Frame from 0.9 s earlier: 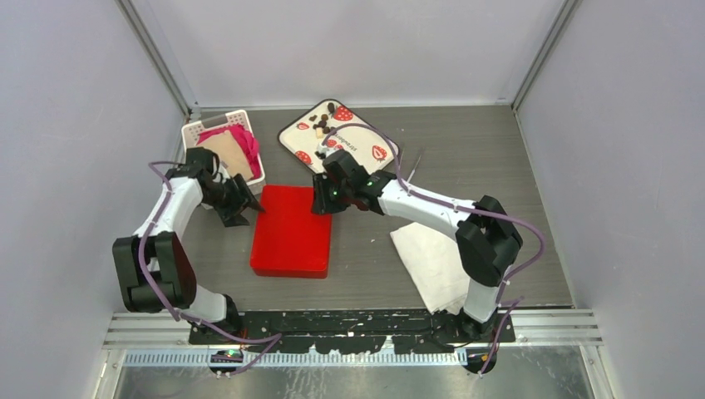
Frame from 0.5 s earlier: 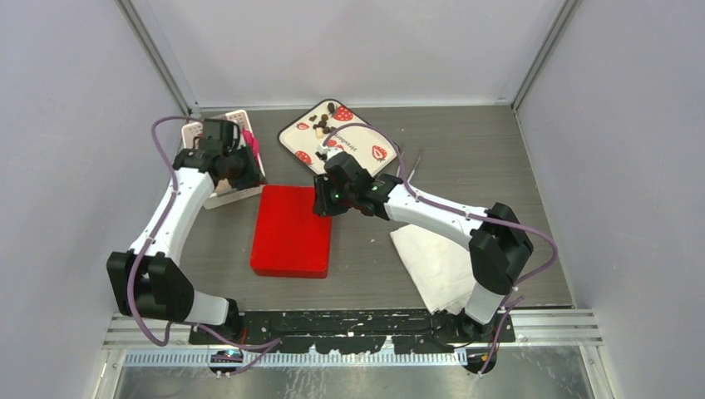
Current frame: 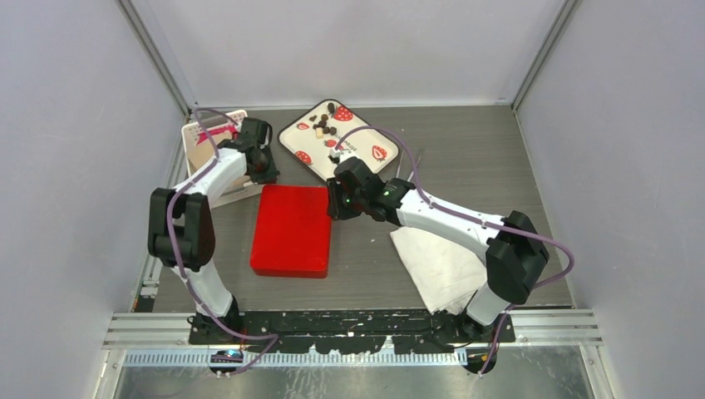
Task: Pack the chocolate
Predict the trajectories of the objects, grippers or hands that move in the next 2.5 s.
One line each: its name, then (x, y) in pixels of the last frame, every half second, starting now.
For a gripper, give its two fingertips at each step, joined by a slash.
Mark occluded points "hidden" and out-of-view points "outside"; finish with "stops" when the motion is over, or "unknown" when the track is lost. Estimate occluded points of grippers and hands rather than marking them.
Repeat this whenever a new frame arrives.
robot's left gripper: (272, 181)/(273, 181) (260, 174)/(261, 174) (261, 183)/(261, 183) (252, 208)/(254, 207) (260, 228)/(261, 227) (237, 173)/(252, 166)
robot's right gripper: (329, 211)/(336, 210) (331, 208)/(338, 206) (332, 208)/(338, 206) (308, 248)/(310, 246) (319, 239)/(326, 234) (462, 133)/(495, 154)

